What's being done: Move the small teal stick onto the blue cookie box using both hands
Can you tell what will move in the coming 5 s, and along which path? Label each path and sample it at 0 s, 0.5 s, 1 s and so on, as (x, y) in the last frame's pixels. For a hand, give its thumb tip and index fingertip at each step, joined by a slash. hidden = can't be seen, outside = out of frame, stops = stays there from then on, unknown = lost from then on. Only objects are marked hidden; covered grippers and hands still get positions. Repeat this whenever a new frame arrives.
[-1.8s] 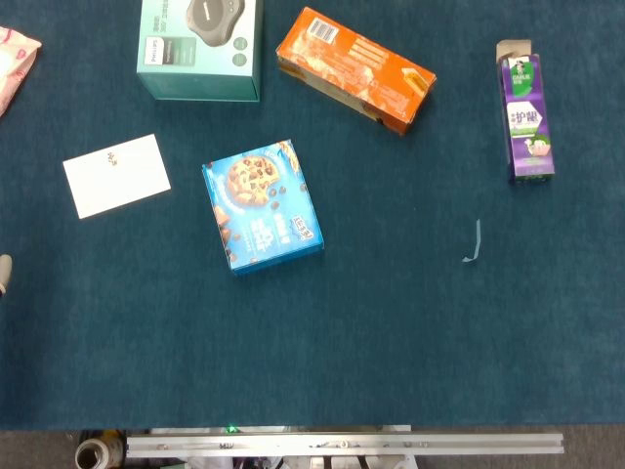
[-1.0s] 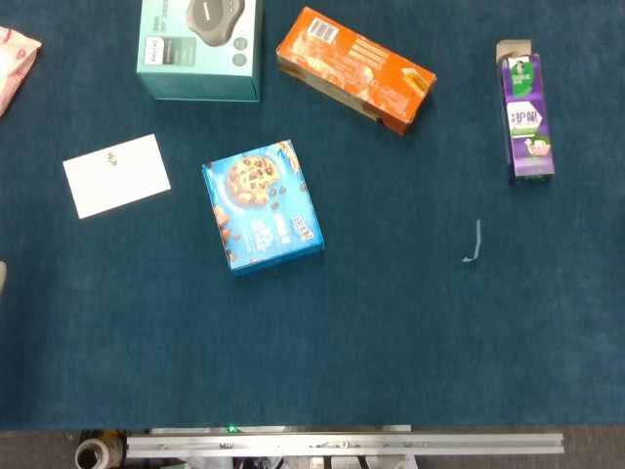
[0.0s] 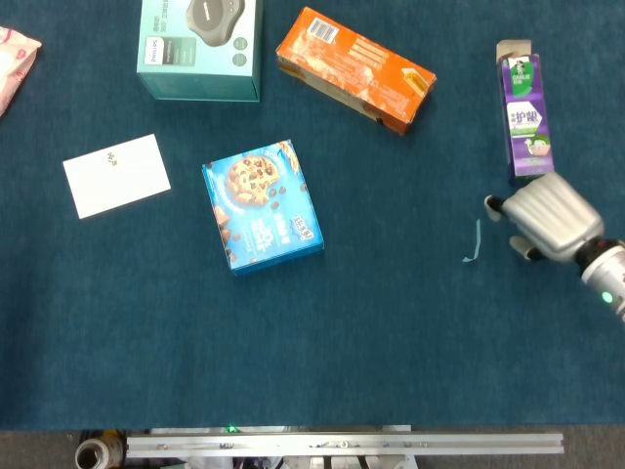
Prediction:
small teal strip: (477, 243) (477, 243) (477, 244) (477, 244) (477, 244) (472, 239) (433, 205) (366, 194) (313, 191) (280, 199) (270, 201)
right robot hand: (513, 239)/(495, 217) (493, 239)/(478, 222) (491, 242)/(479, 227) (490, 240)/(482, 231) (489, 235)/(486, 232) (485, 232)/(483, 229) (448, 198)/(445, 194) (379, 186)/(375, 183) (326, 186)/(321, 183) (291, 194)/(286, 191) (276, 199)/(272, 196)

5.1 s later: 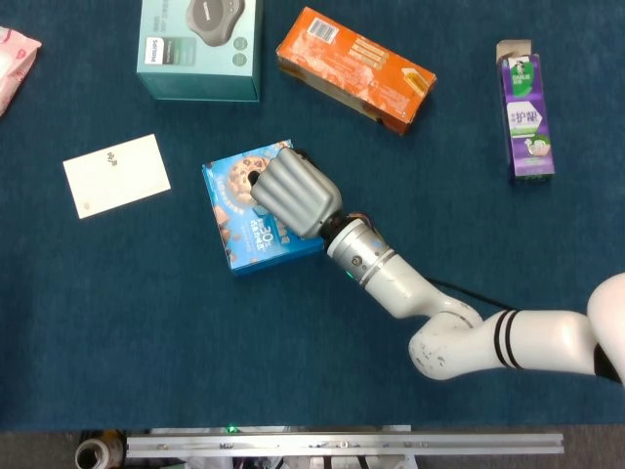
left robot hand: outside outside outside (19, 251)/(21, 173) (49, 239)/(60, 164) (109, 227)/(143, 175) (152, 221)/(192, 182) (190, 221)/(231, 187) (220, 225)/(261, 194) (230, 234)/(269, 206) (228, 241)/(267, 212)
right robot hand: (274, 199)/(270, 196) (281, 205)/(263, 192) (284, 191)/(250, 147) (416, 171)/(397, 138) (556, 175)/(549, 151) outside outside outside outside outside outside

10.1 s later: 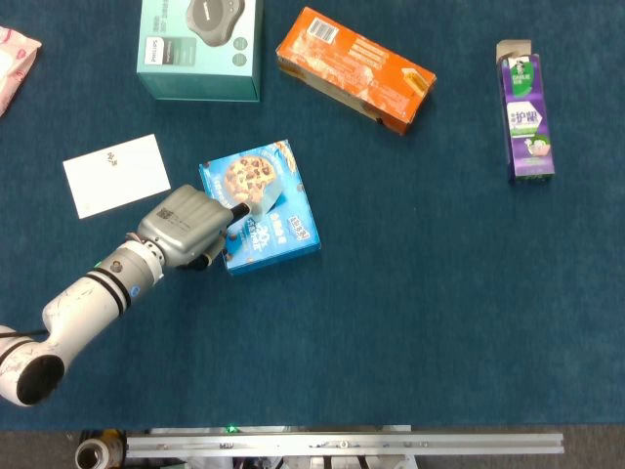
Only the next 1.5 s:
left robot hand: (223, 238)/(260, 210) (218, 235)/(253, 205) (168, 209)/(204, 167) (37, 212)/(41, 143)

